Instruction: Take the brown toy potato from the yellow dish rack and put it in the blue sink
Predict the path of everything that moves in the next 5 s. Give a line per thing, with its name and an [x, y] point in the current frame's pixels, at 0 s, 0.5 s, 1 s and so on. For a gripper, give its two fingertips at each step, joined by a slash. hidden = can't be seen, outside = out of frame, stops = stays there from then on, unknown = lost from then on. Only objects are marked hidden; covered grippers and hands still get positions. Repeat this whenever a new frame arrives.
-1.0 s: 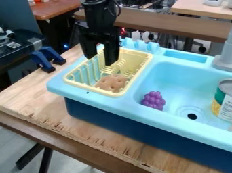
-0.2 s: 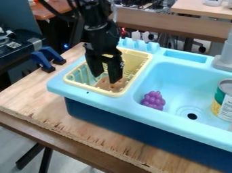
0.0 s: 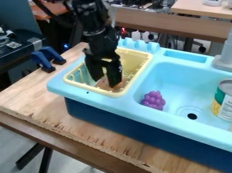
brown toy potato: [111, 84] [111, 84] [112, 82] [108, 71] [114, 48] [142, 55] [169, 61] [181, 69] [181, 78] [182, 87] [182, 93]
black robot gripper: [98, 79]/[114, 85] [101, 84]/[117, 91] [105, 86]/[117, 92] [101, 74]/[114, 80] [108, 50]/[119, 56] [136, 55]/[146, 62] [164, 60]/[172, 69] [173, 63]/[182, 72] [170, 63]/[179, 72] [167, 64]/[176, 73] [165, 64]/[175, 73]

